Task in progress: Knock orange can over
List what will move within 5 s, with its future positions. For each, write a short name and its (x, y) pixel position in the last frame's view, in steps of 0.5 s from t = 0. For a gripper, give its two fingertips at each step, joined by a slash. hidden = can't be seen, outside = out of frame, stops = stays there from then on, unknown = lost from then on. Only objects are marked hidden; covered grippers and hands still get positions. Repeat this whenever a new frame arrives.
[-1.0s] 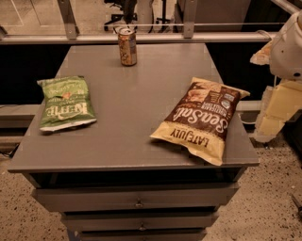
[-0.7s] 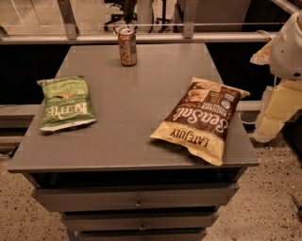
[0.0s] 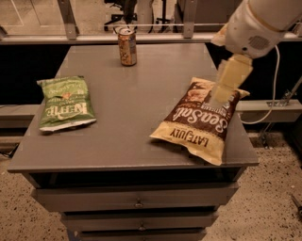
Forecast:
robot gripper: (215, 105)/(212, 41) (193, 94)/(193, 37) (181, 90)/(185, 37) (162, 84)/(174, 38) (146, 76)/(165, 37) (134, 70)/(157, 35) (126, 67)/(151, 34) (124, 66)/(150, 35) (120, 63)/(147, 34) (120, 55)/(137, 36) (120, 48)/(128, 38)

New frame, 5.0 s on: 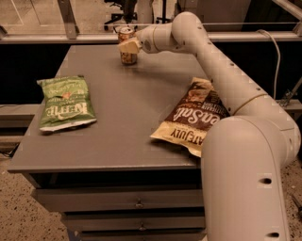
orange can: (128, 46) (134, 44) (140, 41) (145, 41) (150, 44) (155, 61) (155, 67) (152, 68) (151, 70) (148, 71) (147, 72)
robot gripper: (120, 48)/(128, 38) (126, 45)/(133, 36) (132, 43)/(138, 34) (138, 45)/(143, 35) (144, 50)/(149, 39) (151, 68)/(154, 56) (151, 74)/(154, 62) (149, 76)/(152, 63) (147, 79)/(150, 64) (147, 85)/(149, 56) (146, 89)/(147, 54)

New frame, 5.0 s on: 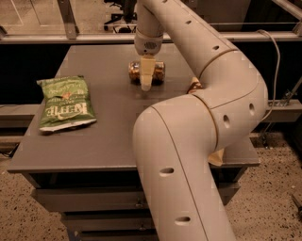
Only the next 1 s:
robot gripper: (146, 89)/(147, 54) (150, 88)/(151, 52) (159, 83)/(161, 49)

